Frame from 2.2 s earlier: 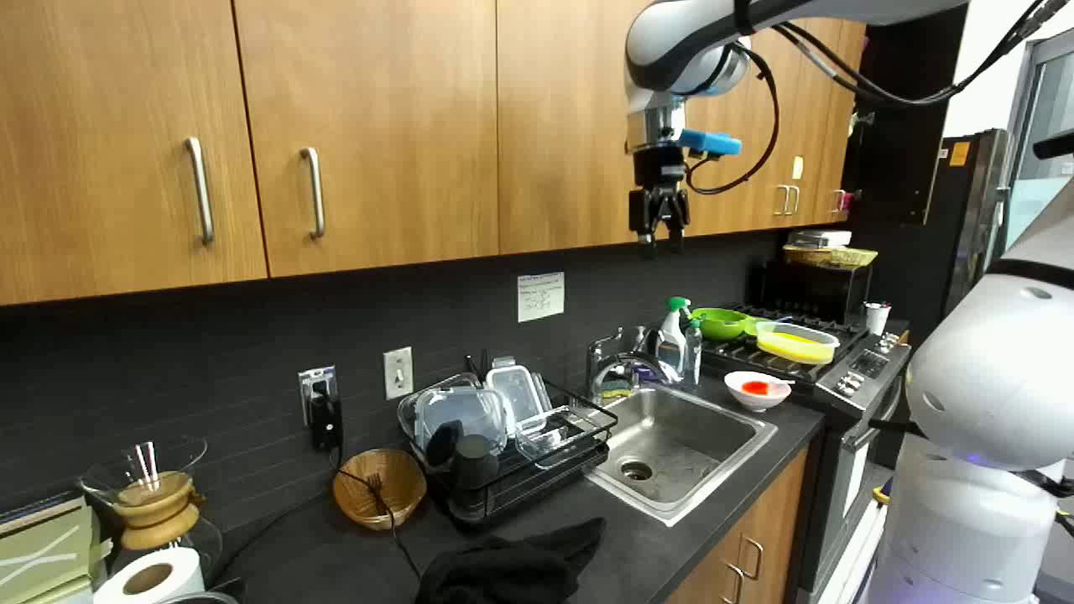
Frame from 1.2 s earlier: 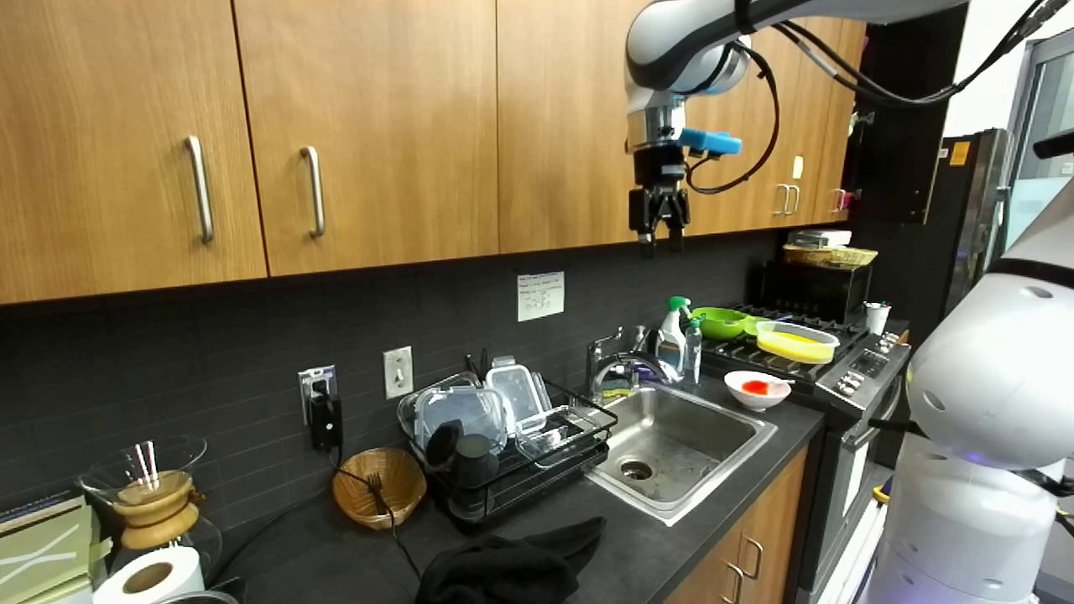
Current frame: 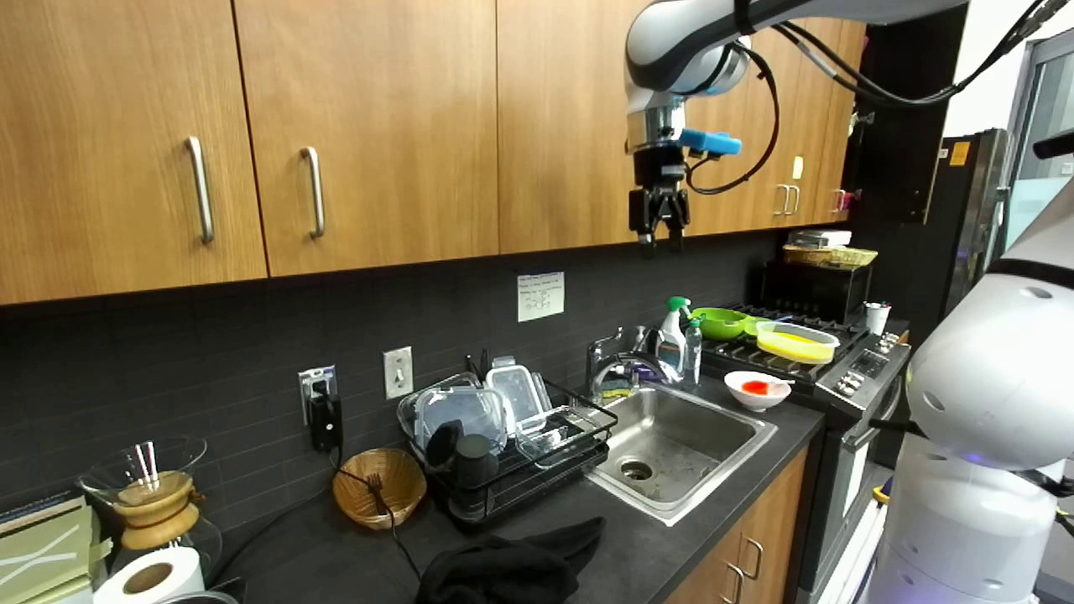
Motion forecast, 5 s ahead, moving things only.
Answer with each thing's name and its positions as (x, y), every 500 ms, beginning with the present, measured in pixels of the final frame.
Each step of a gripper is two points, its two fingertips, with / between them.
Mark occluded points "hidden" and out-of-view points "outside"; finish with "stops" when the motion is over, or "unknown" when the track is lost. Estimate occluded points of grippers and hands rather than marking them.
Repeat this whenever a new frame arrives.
gripper: (674, 253)/(649, 259) (674, 253)/(649, 259) (674, 254)/(649, 259) (650, 262)/(629, 270) (618, 291)/(606, 304) (607, 317)/(605, 328) (590, 344)/(596, 353) (537, 345)/(538, 361) (502, 341)/(496, 365) (497, 366)/(498, 393) (495, 377)/(502, 400)

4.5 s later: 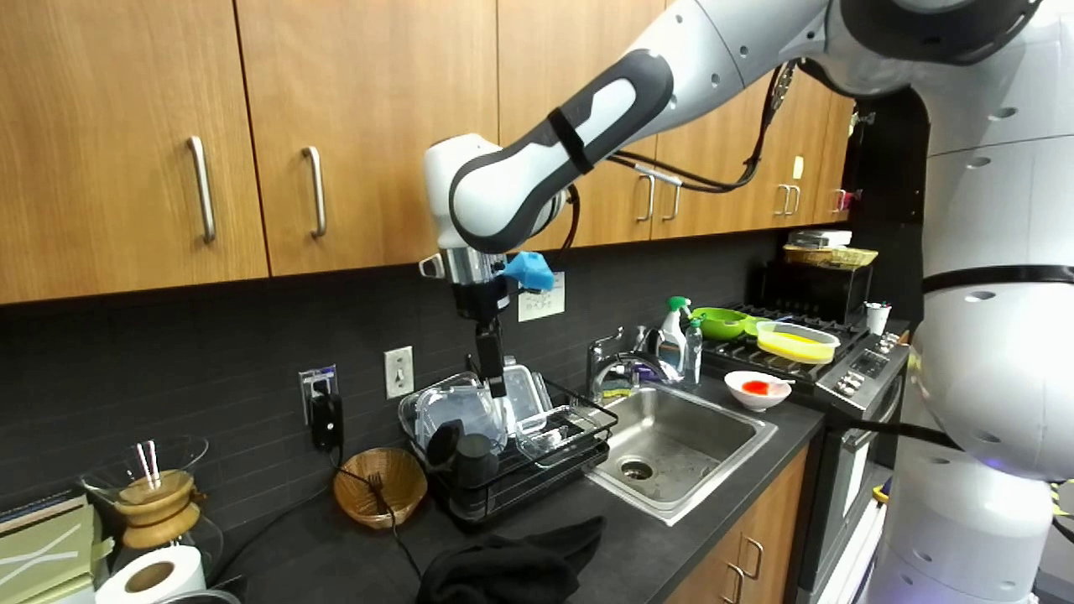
gripper: (498, 368)/(499, 394) (495, 377)/(502, 400) (544, 380)/(546, 401) (560, 375)/(561, 395) (560, 375)/(561, 395) (561, 375)/(561, 395) (561, 377)/(561, 397) (545, 397)/(550, 417) (518, 416)/(529, 439) (507, 422)/(523, 444) (546, 420)/(561, 437)

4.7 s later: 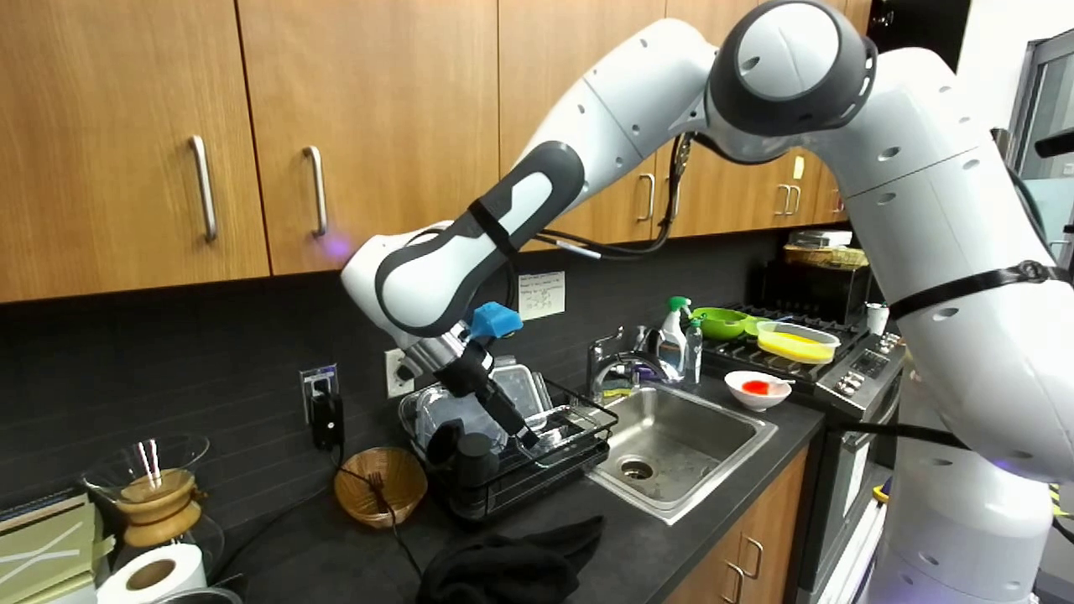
gripper: (516, 421)/(532, 442) (550, 420)/(565, 437) (510, 415)/(528, 440) (461, 359)/(475, 391) (452, 361)/(465, 395) (452, 361)/(465, 396) (452, 361)/(465, 396) (450, 375)/(465, 411) (455, 407)/(468, 449) (472, 421)/(486, 467) (474, 421)/(488, 467)

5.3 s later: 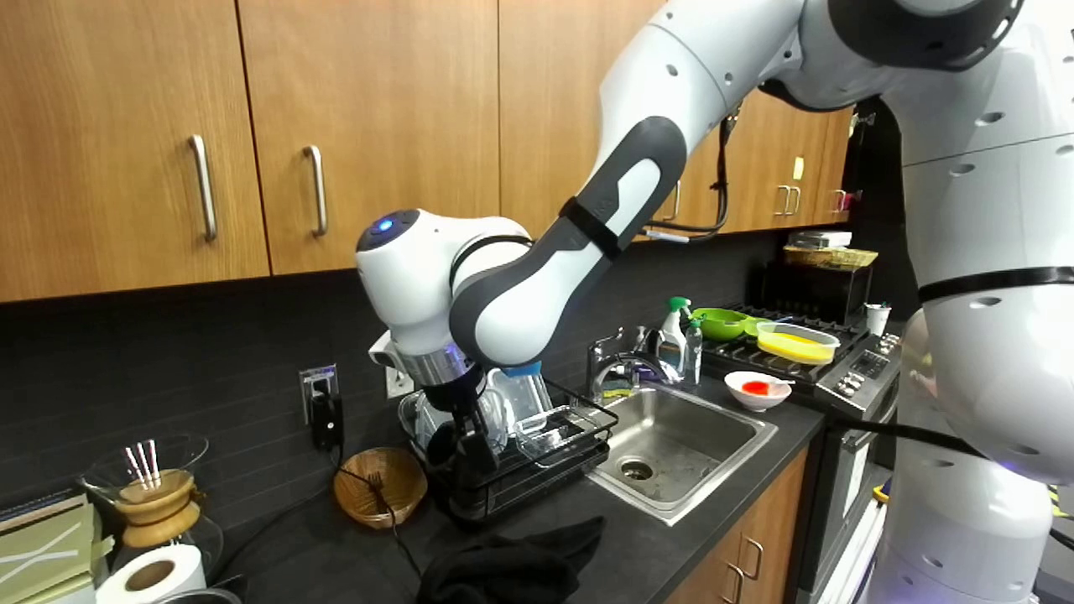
gripper: (474, 421)/(488, 467) (474, 421)/(488, 467) (476, 430)/(489, 476) (468, 455)/(482, 500) (451, 478)/(467, 525) (436, 510)/(457, 561) (442, 534)/(462, 585) (444, 544)/(463, 597) stops

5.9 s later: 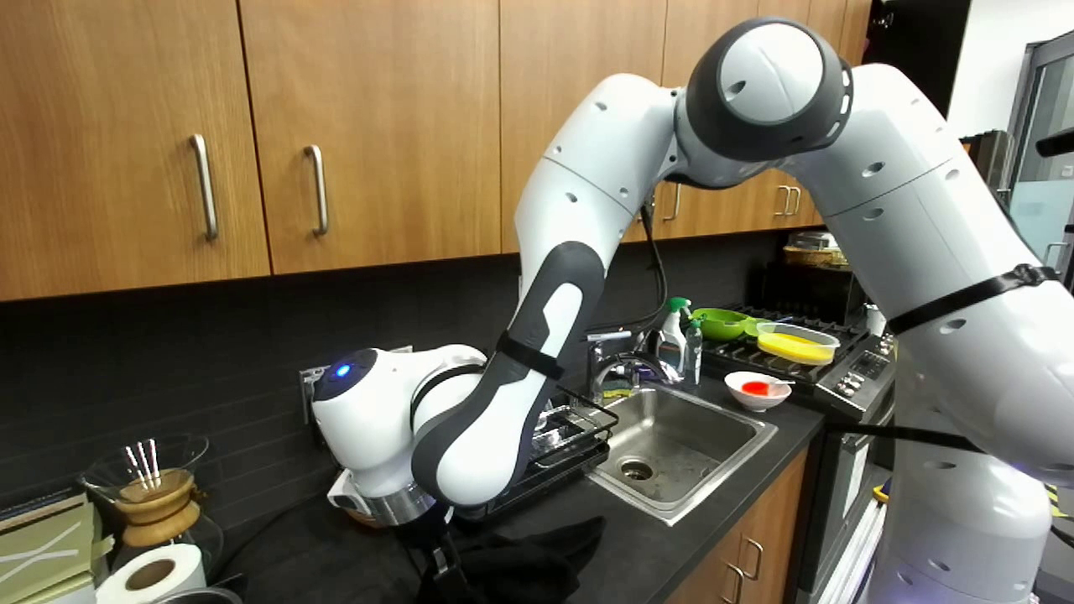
gripper: (444, 547)/(464, 599) (444, 547)/(464, 599) (444, 547)/(464, 599) (444, 547)/(464, 599) (445, 547)/(464, 599) (445, 547)/(464, 599) (445, 547)/(464, 599) (445, 547)/(464, 599) (444, 547)/(464, 599) (444, 554)/(464, 602) (447, 579)/(456, 599)

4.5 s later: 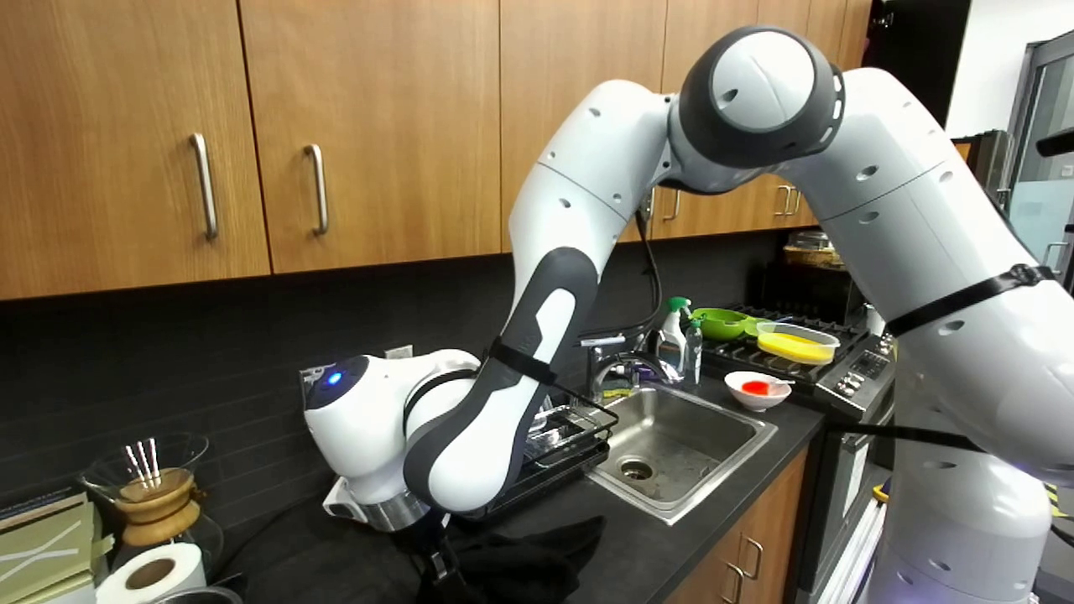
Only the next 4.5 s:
gripper: (444, 553)/(464, 602) (447, 578)/(456, 600) (446, 599)/(447, 602) (449, 595)/(450, 599) (454, 598)/(456, 601) outside outside (437, 594)/(438, 597) (418, 572)/(420, 575) (417, 587)/(419, 590)

